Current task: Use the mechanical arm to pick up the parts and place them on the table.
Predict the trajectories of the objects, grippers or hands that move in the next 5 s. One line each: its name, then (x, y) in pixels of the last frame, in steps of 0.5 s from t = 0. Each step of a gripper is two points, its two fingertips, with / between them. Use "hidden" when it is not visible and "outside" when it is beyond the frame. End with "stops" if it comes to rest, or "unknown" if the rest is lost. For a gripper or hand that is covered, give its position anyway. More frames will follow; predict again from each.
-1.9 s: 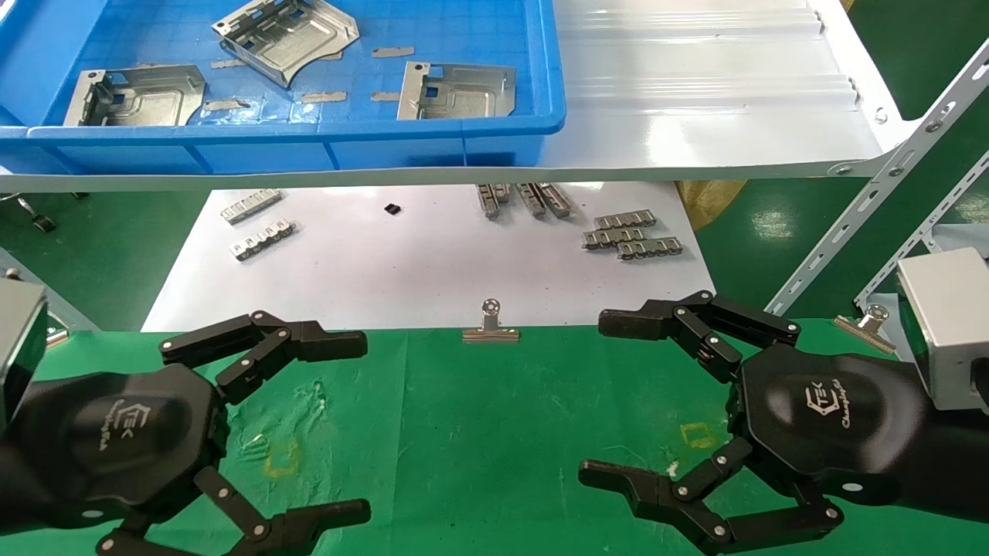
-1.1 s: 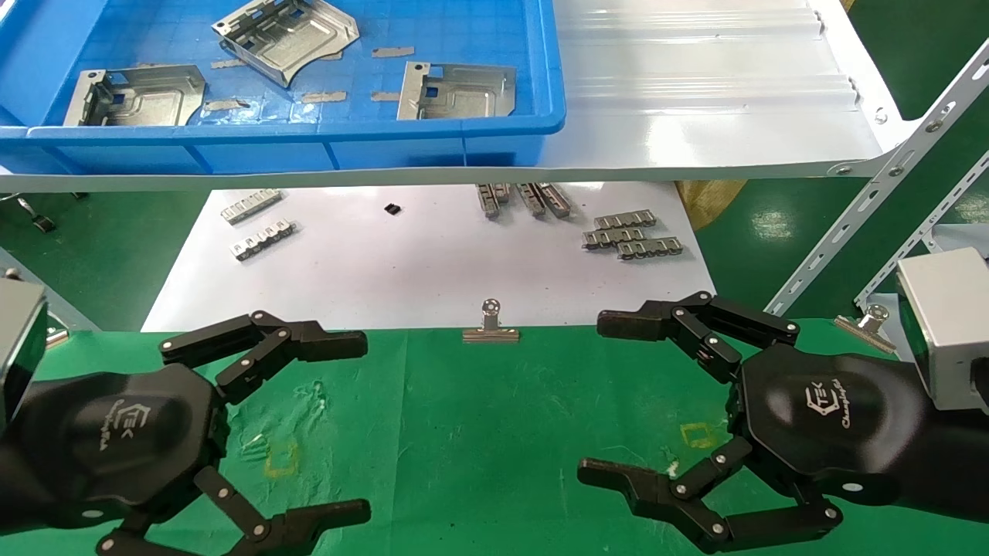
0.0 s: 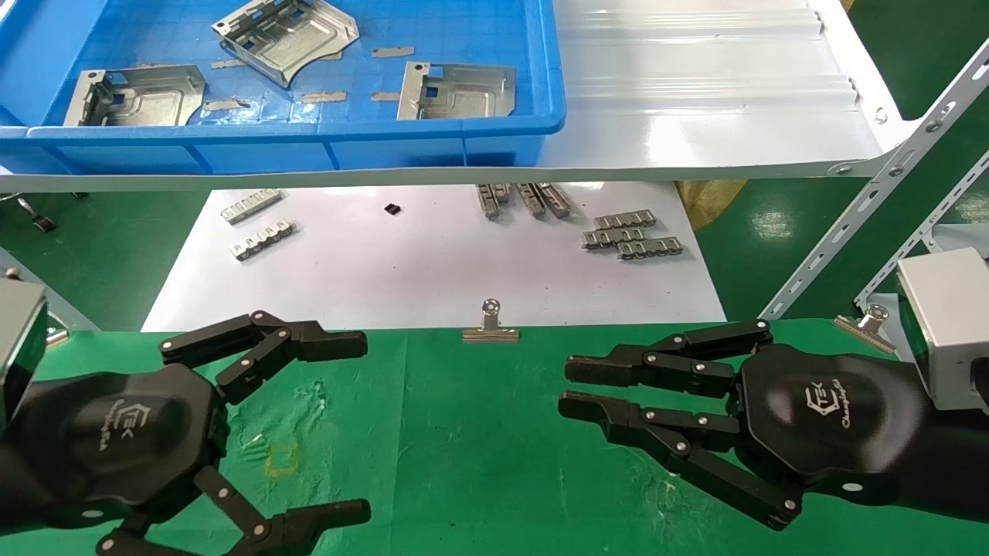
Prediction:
stamped metal bracket: (286, 36) (286, 36) (286, 36) (286, 36) (286, 36) (286, 36) (286, 35) (285, 33) (284, 31) (291, 34) (323, 51)
robot's left gripper: (365, 490)/(361, 352) (365, 490)/(361, 352) (365, 490)/(361, 352) (365, 490)/(361, 352) (369, 448)/(360, 324) (392, 138)/(353, 62) outside outside outside outside outside
robot's right gripper: (565, 408)/(569, 366) (564, 391)/(565, 381) (564, 390)/(565, 382) (564, 390)/(565, 382) (564, 390)/(565, 382) (564, 391)/(565, 381) (565, 407)/(568, 367) (574, 442)/(582, 340) (588, 468)/(596, 324) stops

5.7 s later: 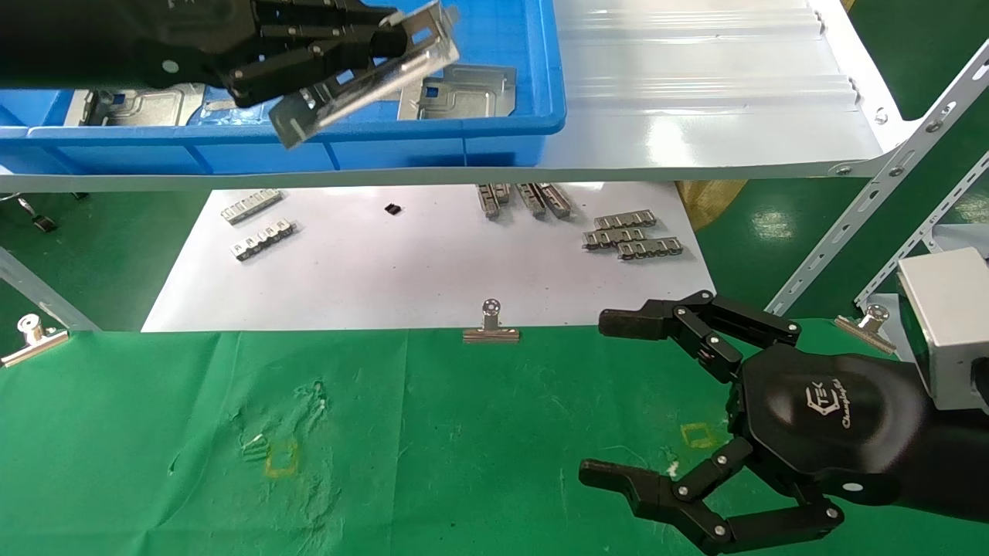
stamped metal bracket: (365, 74) (329, 223) (308, 335) (291, 438) (283, 453) stops
robot's left gripper: (389, 12)/(385, 1) (363, 177)/(362, 166) (334, 339)/(335, 330) (320, 402)/(320, 394) (309, 411)/(310, 402) (311, 398)/(309, 373) (319, 366)/(304, 317) (328, 367)/(308, 301) (341, 365)/(321, 290) (351, 384)/(335, 294) (361, 448)/(353, 328)

